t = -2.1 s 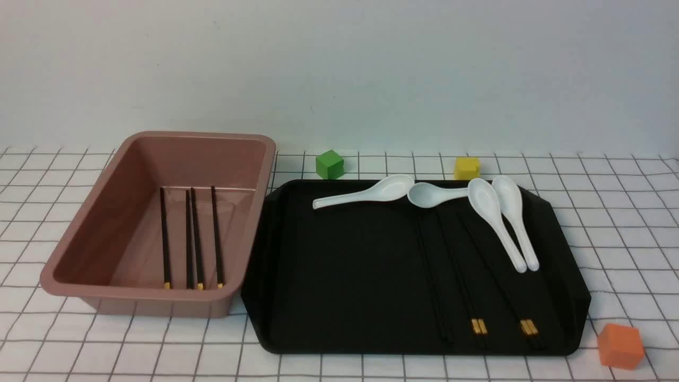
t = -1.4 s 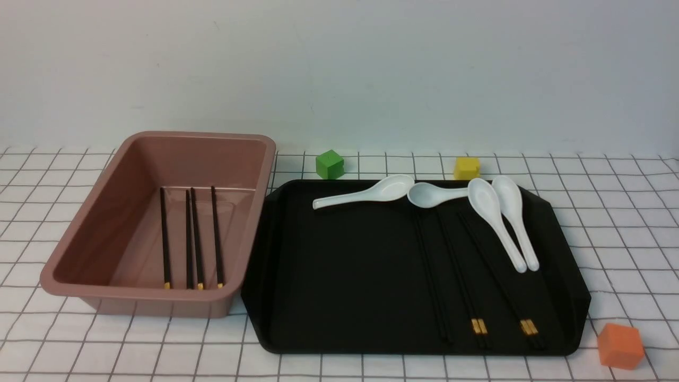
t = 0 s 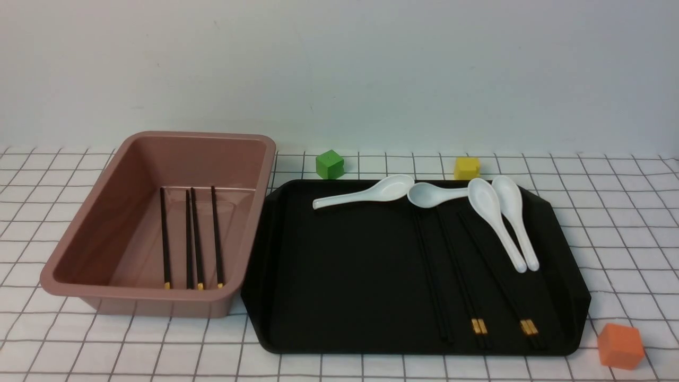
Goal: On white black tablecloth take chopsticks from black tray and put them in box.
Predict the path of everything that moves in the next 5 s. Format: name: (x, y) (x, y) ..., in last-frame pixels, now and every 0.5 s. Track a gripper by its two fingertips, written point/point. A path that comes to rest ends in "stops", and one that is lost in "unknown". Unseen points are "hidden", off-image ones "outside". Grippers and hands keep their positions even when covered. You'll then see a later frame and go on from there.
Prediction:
pair of black chopsticks: (431, 275) (431, 275) (431, 275) (431, 275) (431, 275) (431, 275) (422, 279) (422, 279) (422, 279) (421, 278) (387, 244)
robot's right gripper: outside outside outside (600, 374)/(606, 376) (450, 303)/(476, 302) (423, 312)/(448, 310) (441, 308)/(441, 308) (437, 274)/(438, 274) (412, 310)/(439, 307) (429, 312)/(438, 310) (443, 297)/(452, 296)

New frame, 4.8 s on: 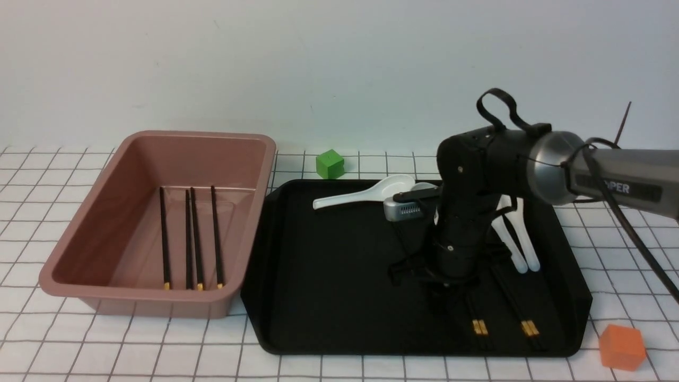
pair of black chopsticks: (420, 278) (337, 194) (202, 176) (198, 223) (204, 236) stops
robot's right gripper: (432, 311)/(441, 310) (375, 244)/(385, 243) (172, 205)/(182, 204) (222, 193)/(226, 193) (623, 45)/(624, 44) outside outside (678, 287)/outside outside outside outside

